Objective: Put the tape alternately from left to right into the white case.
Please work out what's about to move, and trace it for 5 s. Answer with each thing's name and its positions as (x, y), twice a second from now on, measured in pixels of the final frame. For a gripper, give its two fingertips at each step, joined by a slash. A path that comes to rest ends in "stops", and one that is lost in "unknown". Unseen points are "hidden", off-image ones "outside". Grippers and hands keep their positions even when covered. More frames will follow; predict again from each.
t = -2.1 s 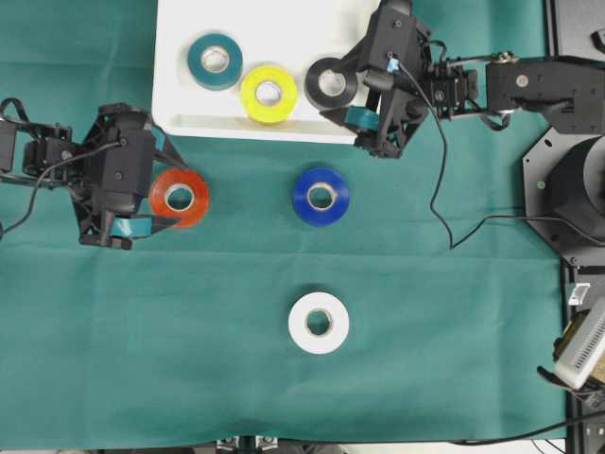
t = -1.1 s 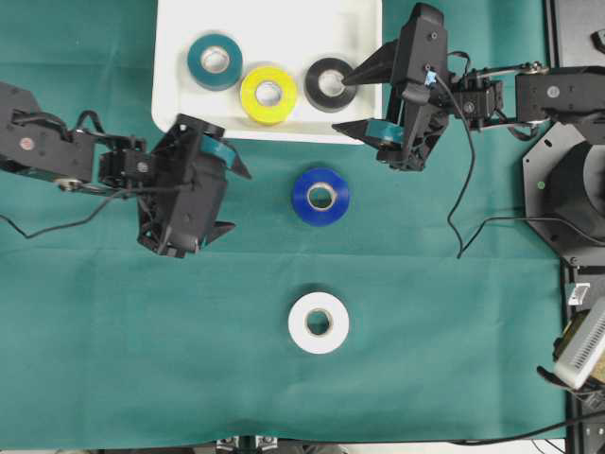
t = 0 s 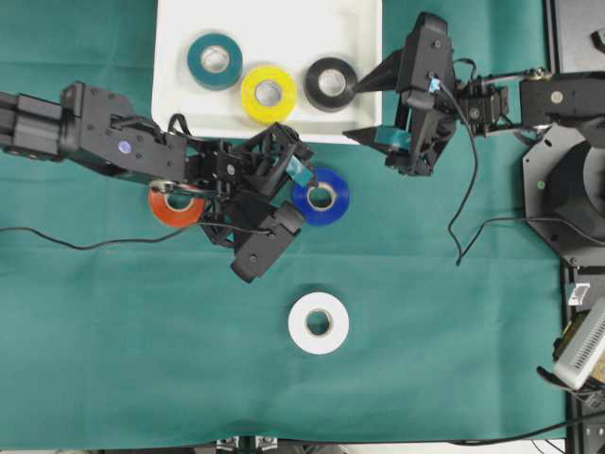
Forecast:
blue tape roll: (320, 197) (320, 197) (320, 197) (320, 198) (319, 199) (318, 194) (318, 190) (309, 159) (295, 109) (281, 58) (278, 43)
robot's left gripper: (318, 188)/(288, 221) (317, 192)/(285, 221) (325, 198)/(290, 223) (318, 199)/(292, 217) (308, 208)/(304, 211) (309, 207)/(305, 210) (308, 206)/(304, 209) (295, 198)/(291, 201) (303, 166)/(299, 170) (280, 80)/(277, 85) (280, 50)/(277, 55)
robot's right gripper: (346, 135)/(361, 85) (350, 139)/(365, 89) (354, 145)/(368, 95) (356, 147)/(369, 98) stops

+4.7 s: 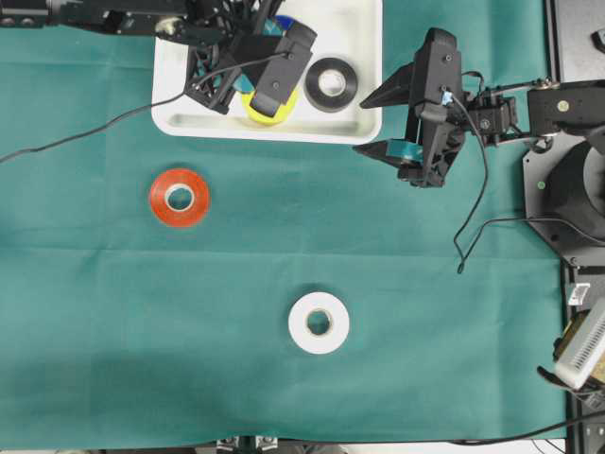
robot's left gripper: (278, 63)/(275, 68) (278, 52)/(275, 57) (278, 43)/(265, 72) (274, 26)/(254, 77) (228, 47)/(222, 104) (209, 104)/(206, 162) (177, 132)/(175, 188) (168, 145)/(164, 202) (169, 155)/(163, 211) stops
robot's right gripper: (357, 151)/(369, 101) (357, 151)/(369, 101) (357, 151)/(369, 101) (357, 151)/(369, 101) (357, 150)/(369, 101) (356, 151)/(368, 101) (353, 152)/(364, 103) (353, 152)/(364, 103) (353, 164)/(362, 113) (350, 220)/(350, 167) (359, 290)/(348, 234)

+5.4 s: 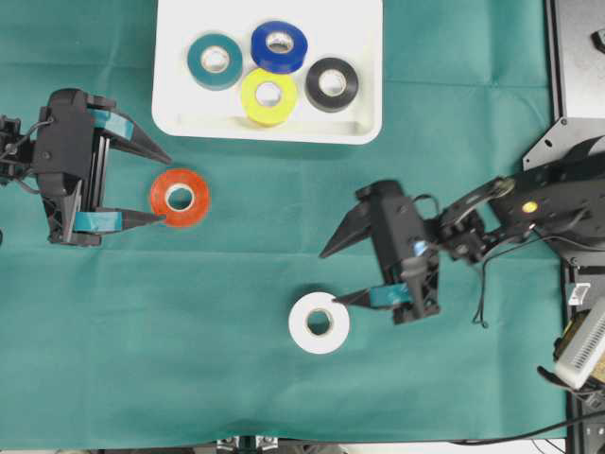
white tape roll: (319, 323) (319, 323) (319, 323) (319, 317) (320, 304) (320, 292) (314, 217) (314, 141) (328, 74) (337, 41) (336, 32)
robot's right gripper: (339, 305)/(328, 250) (325, 321)/(319, 268) (317, 321)/(313, 268) (313, 307)/(312, 276) (312, 304)/(311, 285) (316, 286)/(316, 267) (302, 204)/(306, 185) (306, 126)/(314, 108) (328, 55)/(339, 40) (340, 18)/(352, 4) (341, 19)/(356, 1)

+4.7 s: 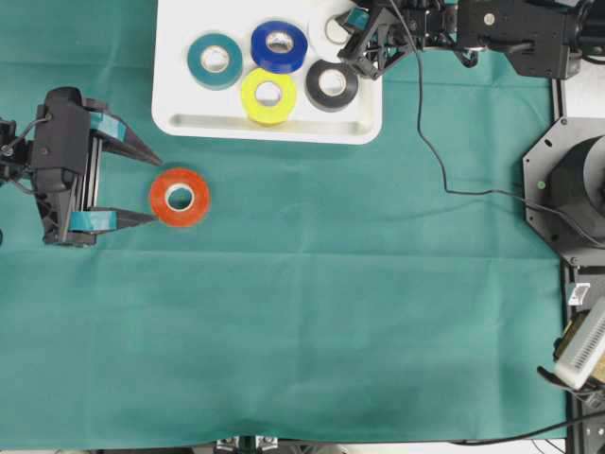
robot's left gripper: (161, 162)/(156, 216) (161, 162)/(157, 216) (161, 162)/(156, 217) (161, 162)/(156, 216) (161, 162)/(156, 217) (161, 162)/(156, 216) (164, 166)/(160, 219) (180, 191)/(174, 241) (185, 195)/(180, 244) (186, 197)/(181, 245) (184, 217)/(183, 222)
robot's right gripper: (341, 16)/(353, 2) (331, 31)/outside (331, 31)/outside (304, 58)/(332, 12) (297, 146)/(312, 94) (302, 184)/(310, 131) stops

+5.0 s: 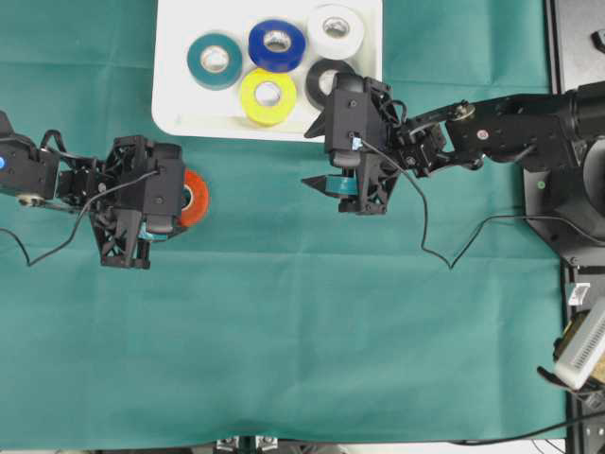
red tape roll: (180, 198) (184, 196) (182, 184) (188, 128) (194, 72) (203, 26) (219, 21) stops
robot's left gripper: (184, 217)/(183, 222) (188, 215)/(187, 220) (184, 205)/(184, 210) (191, 152)/(191, 157) (191, 70)/(192, 76) (215, 41)/(216, 46) (226, 24)/(227, 36) (222, 4)/(229, 53) (214, 34)/(217, 85) (204, 107)/(198, 157) (195, 137)/(190, 186)

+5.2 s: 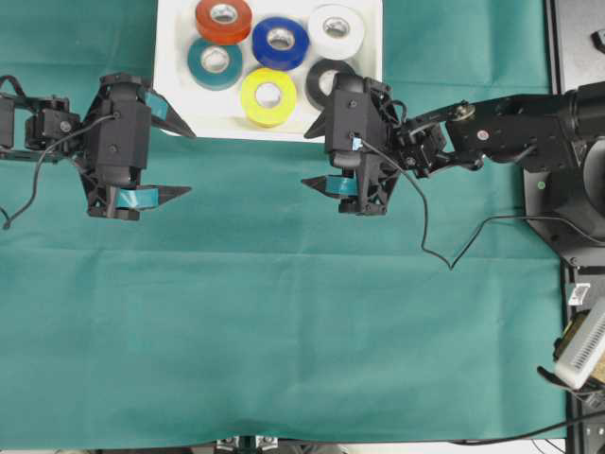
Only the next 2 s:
robot's left gripper: (194, 138)/(189, 187) (184, 138)/(178, 187) (160, 133)/(155, 185) (125, 127)/(121, 181) (103, 124)/(100, 178)
robot's right gripper: (304, 185)/(312, 131) (304, 184)/(312, 131) (321, 180)/(329, 125) (343, 177)/(350, 120) (371, 181)/(376, 122)

